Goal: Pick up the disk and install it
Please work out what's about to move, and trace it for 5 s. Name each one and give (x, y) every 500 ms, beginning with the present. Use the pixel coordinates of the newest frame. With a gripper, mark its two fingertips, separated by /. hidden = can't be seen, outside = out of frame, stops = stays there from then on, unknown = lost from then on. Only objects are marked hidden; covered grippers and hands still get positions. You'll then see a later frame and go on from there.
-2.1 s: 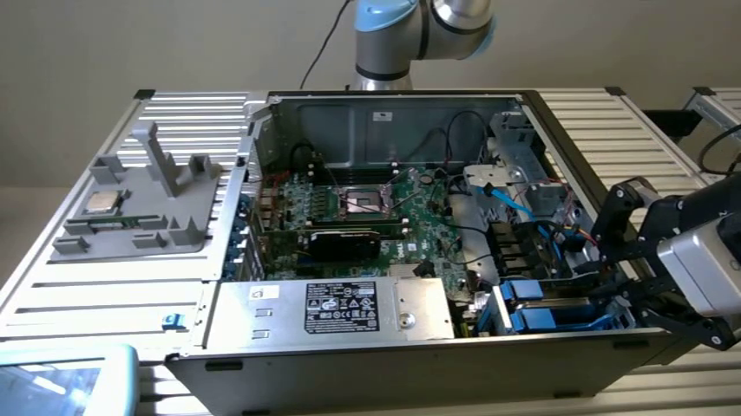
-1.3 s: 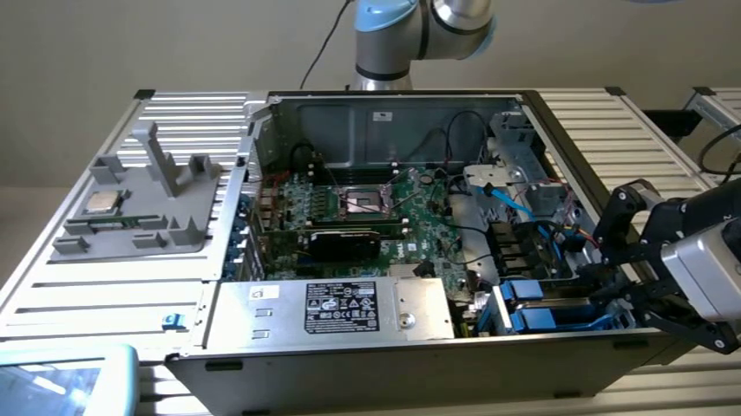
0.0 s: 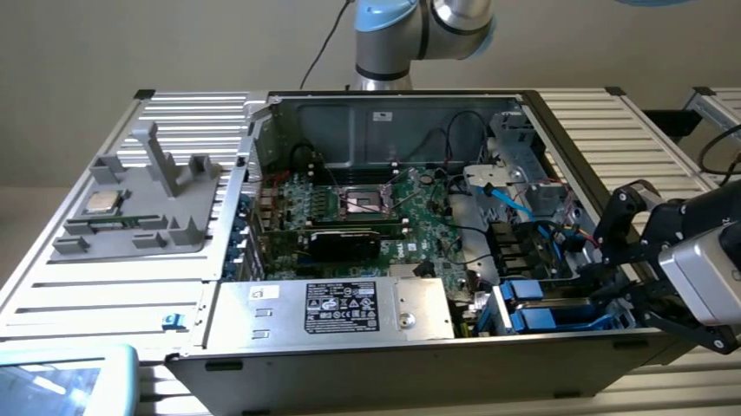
gripper: (588, 270)/(601, 291) (588, 271)/(600, 292) (588, 271)/(600, 292) (592, 278)/(596, 285) (593, 277)/(597, 283) (600, 268)/(604, 275) (601, 267)/(605, 274) (603, 267)/(608, 273) (606, 267)/(611, 273) (610, 271)/(615, 277) (614, 270)/(619, 276)

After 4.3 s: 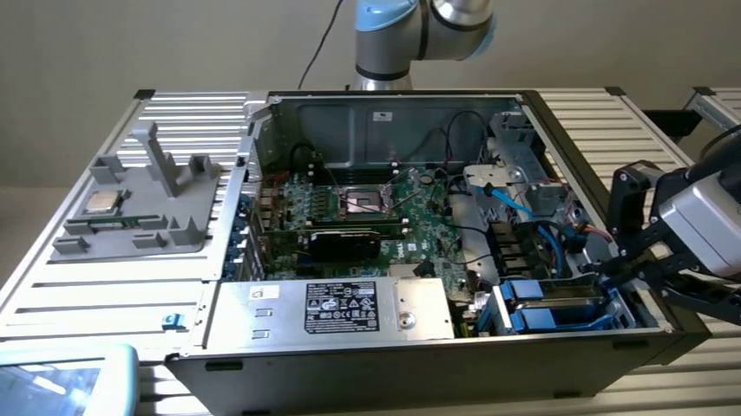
black drive cable connector: (593, 274) (594, 274) (594, 274) (592, 275) (590, 276) (588, 276) (587, 276) (586, 275) (584, 273) (581, 269) (579, 267)
gripper: (608, 270)/(613, 277) (613, 269)/(618, 276) (614, 271)/(620, 277) (609, 273)/(615, 279) (603, 273)/(609, 279) (598, 271)/(604, 276) (596, 269)/(602, 274) (592, 265)/(598, 271) (589, 263)/(595, 268) stops

